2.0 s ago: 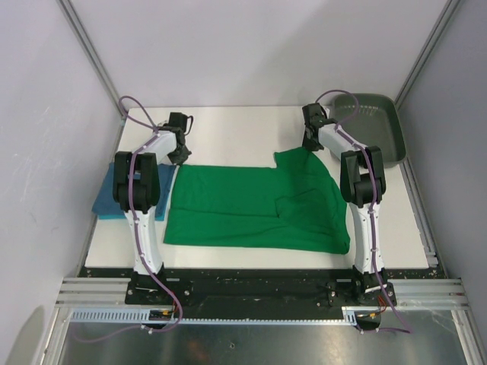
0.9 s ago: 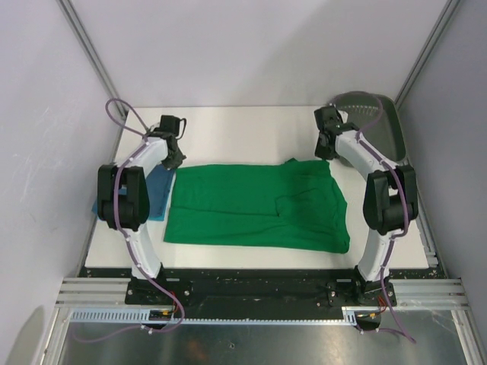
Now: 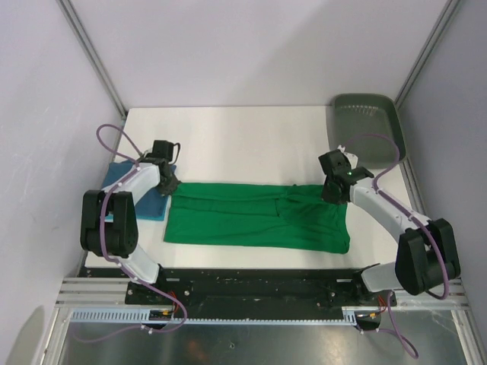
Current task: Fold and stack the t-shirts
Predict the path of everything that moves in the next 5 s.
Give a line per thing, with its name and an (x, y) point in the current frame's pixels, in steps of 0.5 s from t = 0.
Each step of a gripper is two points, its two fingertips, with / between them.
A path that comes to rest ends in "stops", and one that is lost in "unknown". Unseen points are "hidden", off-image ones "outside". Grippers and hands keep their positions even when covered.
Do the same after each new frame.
robot's left gripper: (170, 192)/(170, 192) (168, 192)/(168, 192) (167, 195)/(167, 195) (167, 201)/(167, 201) (167, 205)/(167, 205) (166, 203)/(166, 203) (163, 204)/(173, 197) (215, 192)/(225, 190) (284, 195)/(293, 197) (294, 201)/(301, 203) (295, 204)/(295, 204)
robot's right gripper: (330, 200)/(330, 200) (332, 200)/(332, 200) (332, 202)/(332, 202) (333, 206)/(333, 206) (333, 215)/(333, 215) (334, 212)/(334, 212) (324, 210)/(333, 214) (310, 198)/(319, 201) (337, 211)/(346, 217) (337, 214)/(345, 220) (336, 217)/(342, 221)

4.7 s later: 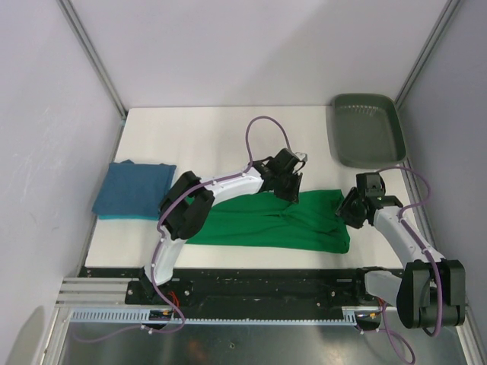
robot's left gripper: (296, 201)/(298, 202) (293, 207)/(293, 207) (292, 208)/(292, 208) (288, 211)/(288, 211) (284, 219)/(284, 219) (282, 217)/(285, 218) (280, 221)/(282, 222) (289, 209)/(292, 210) (292, 211)/(295, 212) (284, 219)/(287, 220) (281, 225)/(284, 226)
robot's right gripper: (336, 215)/(344, 221) (334, 217)/(340, 221) (333, 222)/(337, 225) (334, 220)/(334, 220) (327, 235)/(329, 236) (328, 231)/(332, 233) (328, 224)/(331, 225) (321, 230)/(324, 231) (323, 234)/(326, 236) (331, 229)/(334, 231) (331, 226)/(333, 228)

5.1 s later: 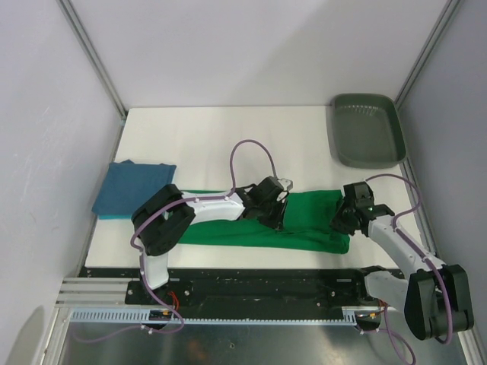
green t-shirt: (259, 220) (259, 220) (259, 220) (259, 220) (259, 220) (259, 220) (259, 220) (259, 220) (257, 216) (254, 197) (250, 178)
robot's left gripper: (280, 227)/(283, 228) (279, 227)/(282, 228) (279, 225)/(282, 226) (249, 213)/(254, 214) (244, 213)/(248, 213) (239, 210)/(244, 211) (237, 210)/(241, 210) (237, 210)/(241, 211) (226, 217)/(231, 217) (225, 219)/(230, 219) (226, 207)/(231, 207)
robot's right gripper: (331, 225)/(333, 227) (322, 232)/(324, 234) (321, 244)/(323, 245) (323, 249)/(328, 256) (328, 249)/(333, 257) (329, 246)/(333, 252) (330, 241)/(338, 253) (328, 245)/(336, 255) (325, 234)/(329, 238) (309, 178)/(312, 180) (309, 136)/(313, 139)

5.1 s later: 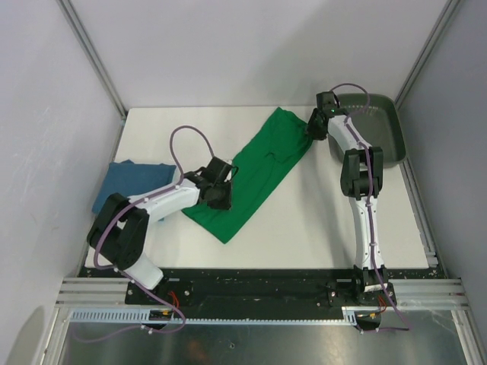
green t-shirt: (250, 175) (253, 177) (265, 187) (272, 191) stops
robot's left gripper: (225, 208)/(230, 208) (230, 221)/(234, 222) (255, 238)/(259, 239) (274, 239)/(280, 240) (239, 224)/(243, 224) (227, 242)/(229, 242) (227, 244)/(229, 244) (228, 244)/(230, 244) stops
robot's right gripper: (308, 136)/(314, 139) (309, 137)/(318, 140) (311, 136)/(321, 140) (308, 136)/(320, 141) (297, 181)/(305, 185) (275, 230)/(280, 232) (272, 248)/(276, 249) (281, 260)/(288, 262) (281, 262)/(285, 264) (293, 262)/(293, 262) (287, 261)/(294, 265)

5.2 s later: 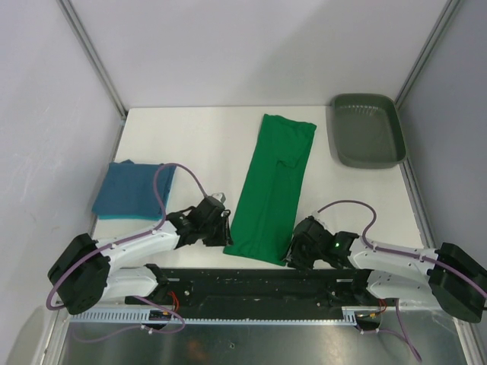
green t-shirt: (272, 191) (273, 191) (274, 191) (274, 191) (276, 194) (279, 200) (281, 187) (282, 175) (282, 172) stops
robot's left gripper: (225, 242)/(232, 242) (222, 245)/(230, 245) (223, 247)/(230, 247) (228, 249)/(234, 249) (234, 255)/(234, 255) (239, 260)/(239, 260) (252, 225)/(252, 225) (262, 181)/(262, 181) (258, 172)/(258, 172) (256, 167)/(261, 166) (253, 167)/(255, 167)
robot's right gripper: (281, 260)/(288, 264) (282, 262)/(283, 262) (288, 262)/(288, 262) (289, 261)/(289, 261) (293, 260)/(293, 260) (298, 274)/(298, 274) (303, 234)/(303, 234) (302, 184)/(302, 184) (308, 177)/(308, 177) (306, 171)/(309, 173) (299, 169)/(303, 171)

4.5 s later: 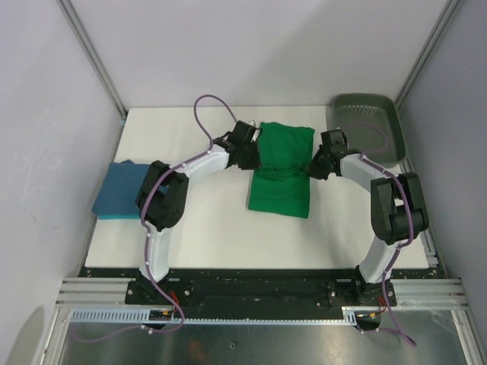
robot's left gripper: (256, 167)/(261, 166) (252, 167)/(255, 167) (256, 205)/(256, 205) (253, 211)/(253, 211) (253, 211)/(253, 211) (253, 211)/(253, 211) (252, 212)/(252, 212) (252, 212)/(252, 212) (251, 211)/(251, 211) stops
robot's right gripper: (306, 172)/(308, 173) (299, 168)/(304, 170) (294, 200)/(297, 202) (296, 205)/(299, 207) (298, 207)/(300, 208) (304, 212)/(307, 214) (306, 217)/(310, 219) (306, 216)/(311, 219) (306, 217)/(306, 217) stops

